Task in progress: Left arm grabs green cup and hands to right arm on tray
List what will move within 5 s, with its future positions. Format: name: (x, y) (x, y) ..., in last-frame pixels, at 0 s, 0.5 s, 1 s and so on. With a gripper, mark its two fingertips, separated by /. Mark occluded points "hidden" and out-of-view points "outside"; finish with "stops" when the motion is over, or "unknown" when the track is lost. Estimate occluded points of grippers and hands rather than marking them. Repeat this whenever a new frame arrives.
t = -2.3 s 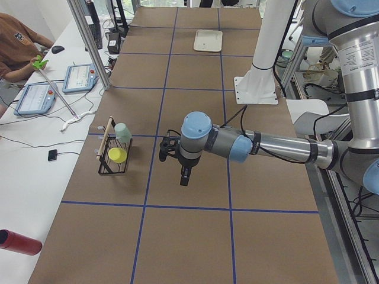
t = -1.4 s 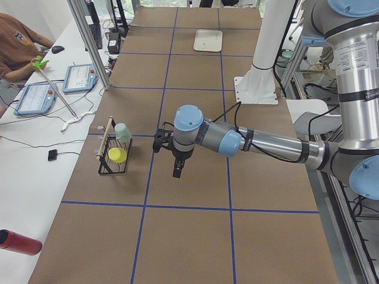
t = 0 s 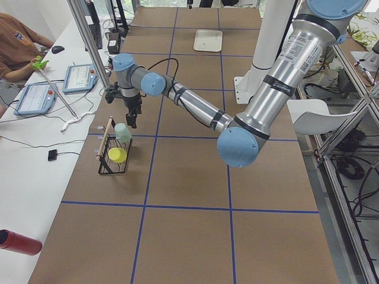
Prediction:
pale green cup: (123, 133) (123, 133) (123, 133) (123, 133) (123, 133) (123, 132) (125, 119) (128, 106) (146, 85) (167, 65) hidden
robot's left gripper: (135, 128)/(140, 115) (127, 126)/(131, 114) (124, 130)/(129, 119) (123, 135)/(128, 123) (122, 137)/(126, 125) (122, 137)/(126, 126) (117, 128)/(121, 119) (122, 113)/(126, 104) (147, 87)/(148, 78) (175, 63)/(174, 53) (189, 45)/(186, 34)
robot's right gripper: (191, 9)/(189, 5) (191, 10)/(190, 5) (191, 10)/(190, 6) (191, 10)/(189, 6) (191, 10)/(189, 6) (191, 10)/(189, 6) (191, 10)/(189, 6) (190, 11)/(188, 7) (185, 12)/(183, 8) (180, 11)/(179, 9) (178, 11)/(178, 11)

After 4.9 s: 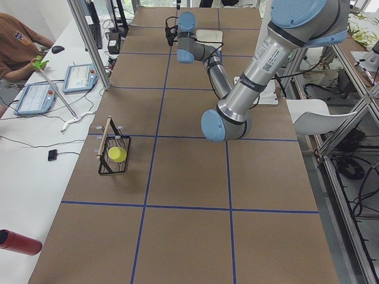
pale green cup: hidden hidden hidden hidden (201, 18) (202, 15) (203, 14) (204, 13) (205, 12) stops
robot's left gripper: (187, 47)/(185, 36) (195, 40)/(192, 28) (200, 32)/(196, 21) (203, 27)/(200, 15) (205, 26)/(201, 15) (206, 23)/(202, 13) (206, 22)/(201, 12) (207, 21)/(202, 11) (209, 21)/(205, 11) stops
robot's right gripper: (179, 10)/(178, 10) (179, 14)/(180, 16) (183, 15)/(184, 20) (188, 15)/(190, 23) (195, 9)/(198, 22) (199, 10)/(203, 24) (203, 12)/(206, 26) (204, 13)/(208, 27) (205, 13)/(208, 26) (207, 14)/(209, 22) (208, 16)/(209, 19)

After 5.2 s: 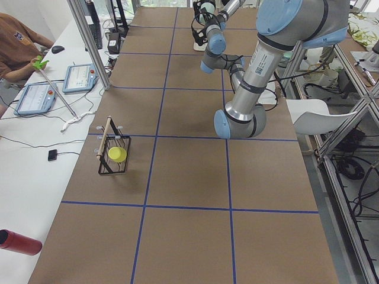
pale green cup: (207, 10) (202, 13) (197, 16) (191, 21) (182, 27) (186, 30) (196, 32) (205, 34) stops
robot's left gripper: (211, 24)/(204, 10) (207, 27)/(201, 13) (197, 34)/(190, 20) (187, 42)/(181, 27) (181, 60)/(178, 44) (179, 73)/(177, 58) (179, 82)/(178, 68) stops
robot's right gripper: (209, 16)/(209, 18) (207, 16)/(207, 17) (200, 20)/(200, 20) (189, 27)/(189, 28) (182, 28)/(182, 28) (181, 30)/(181, 30) (193, 28)/(193, 27) (206, 32)/(206, 32) (208, 33)/(208, 33) (208, 33)/(208, 33) (206, 30)/(205, 28)

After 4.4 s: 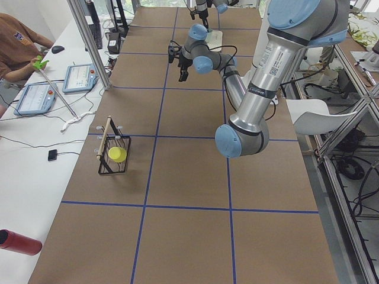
robot's left gripper: (180, 81)/(179, 68) (180, 81)/(179, 67) (178, 85)/(178, 72) (174, 110)/(177, 97) (167, 152)/(174, 137) (168, 190)/(174, 170) (169, 193)/(175, 173) (169, 190)/(174, 170) (170, 189)/(176, 169) (174, 189)/(179, 169) (176, 190)/(181, 170)
robot's right gripper: (208, 33)/(208, 33) (207, 32)/(206, 30) (201, 22)/(200, 18) (195, 12)/(194, 8) (192, 10)/(192, 5) (191, 9)/(191, 5) stops

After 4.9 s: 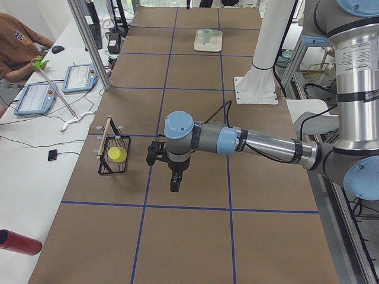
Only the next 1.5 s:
robot's left gripper: (176, 190)/(181, 170) (175, 187)/(181, 168) (174, 182)/(180, 163) (174, 182)/(180, 162)

